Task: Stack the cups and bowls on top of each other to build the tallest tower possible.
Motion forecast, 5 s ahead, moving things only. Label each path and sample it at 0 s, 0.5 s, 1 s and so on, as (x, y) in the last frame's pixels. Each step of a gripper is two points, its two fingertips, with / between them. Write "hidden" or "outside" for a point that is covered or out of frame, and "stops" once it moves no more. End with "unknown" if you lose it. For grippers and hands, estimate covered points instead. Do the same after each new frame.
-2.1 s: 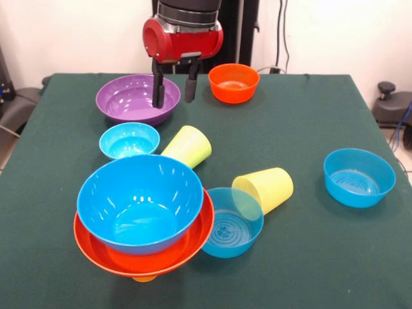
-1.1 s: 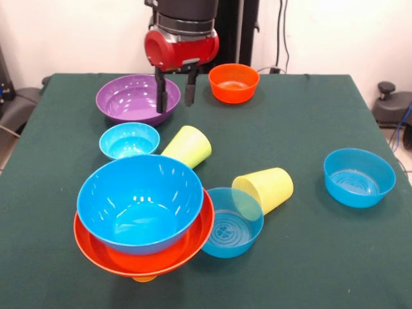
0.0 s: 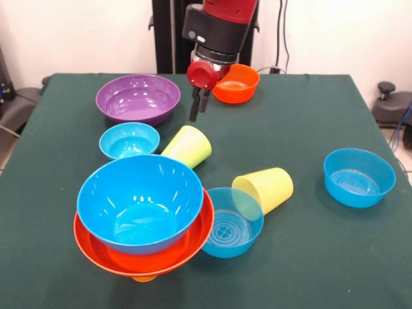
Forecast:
green cup: (185, 151) (185, 151) (185, 151) (185, 151) (185, 151) (185, 151) (185, 151) (185, 151) (185, 151) (180, 149) (175, 151)
gripper: (201, 113)/(195, 120) (186, 114)/(182, 120) (176, 112)/(170, 114) (165, 104)/(157, 104) (167, 102)/(154, 100) (185, 114)/(170, 115) (204, 116)/(191, 118) (224, 127)/(214, 129) (218, 146)/(210, 149) (188, 144)/(178, 145) (172, 135)/(161, 134)

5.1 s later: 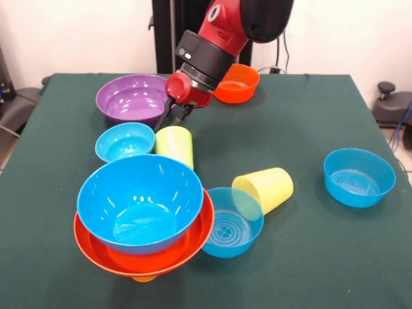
green cup: (174, 151) (186, 152) (187, 152) (188, 154) (188, 154) (191, 155) (192, 156) (195, 157) (196, 156) (192, 152) (185, 144)
gripper: (172, 136)/(162, 135) (174, 135)/(165, 134) (177, 137)/(170, 136) (186, 143)/(183, 141) (181, 153)/(175, 151) (189, 159)/(183, 158) (205, 163)/(198, 163) (210, 162)/(203, 162) (219, 167)/(213, 167) (217, 164)/(209, 164) (194, 151)/(181, 149)

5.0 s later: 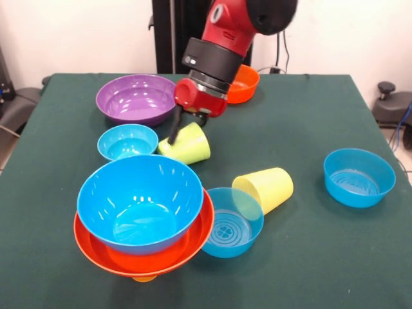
green cup: (185, 144) (173, 141) (174, 140) (180, 143) (174, 151) (183, 157) (183, 157) (184, 157) (191, 157) (213, 157) (235, 157)
gripper: (190, 149)/(176, 146) (167, 134)/(151, 131) (162, 134)/(149, 132) (168, 142)/(157, 141) (170, 155)/(159, 153) (173, 158)/(163, 157) (181, 161)/(170, 161) (185, 160)/(166, 160) (191, 167)/(171, 171) (220, 169)/(201, 175) (246, 167)/(227, 175)

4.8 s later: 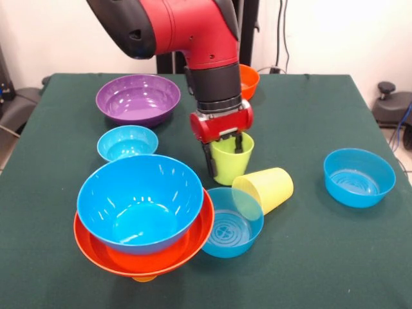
green cup: (232, 157) (240, 156) (247, 155) (255, 154) (258, 152) (260, 151) (260, 151) (260, 150) stops
gripper: (240, 168)/(221, 175) (249, 167)/(229, 175) (256, 167)/(237, 175) (263, 164)/(244, 172) (268, 161)/(249, 170) (271, 161)/(252, 170) (271, 160)/(251, 168) (262, 153)/(243, 162) (259, 147)/(241, 156) (262, 145)/(243, 154) (264, 144)/(245, 153)

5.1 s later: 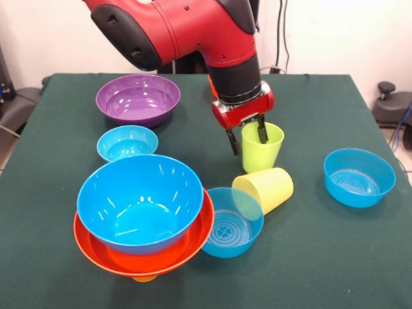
green cup: (262, 147) (267, 144) (269, 140) (265, 136) (265, 136) (264, 137) (266, 137) (270, 138) (281, 139) (289, 141) (292, 141)
gripper: (264, 144)/(246, 153) (270, 144)/(252, 153) (270, 142)/(252, 152) (266, 139)/(248, 148) (263, 139)/(245, 148) (263, 140)/(245, 148) (269, 135)/(249, 144) (277, 135)/(257, 144) (278, 144)/(269, 148) (280, 152)/(280, 152) (282, 153)/(282, 153)

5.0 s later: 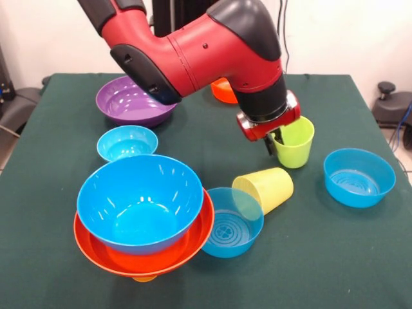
green cup: (292, 141) (278, 116) (266, 96) (252, 90) (208, 85) (149, 74) (114, 89) (112, 122) (127, 147) (135, 164) (125, 172)
gripper: (282, 153)/(282, 153) (267, 132)/(267, 132) (252, 102)/(252, 102) (237, 103)/(237, 103) (192, 99)/(192, 99) (134, 89)/(134, 89) (95, 105)/(95, 105) (93, 139)/(93, 139) (115, 163)/(115, 163) (125, 182)/(125, 182) (115, 190)/(115, 190)

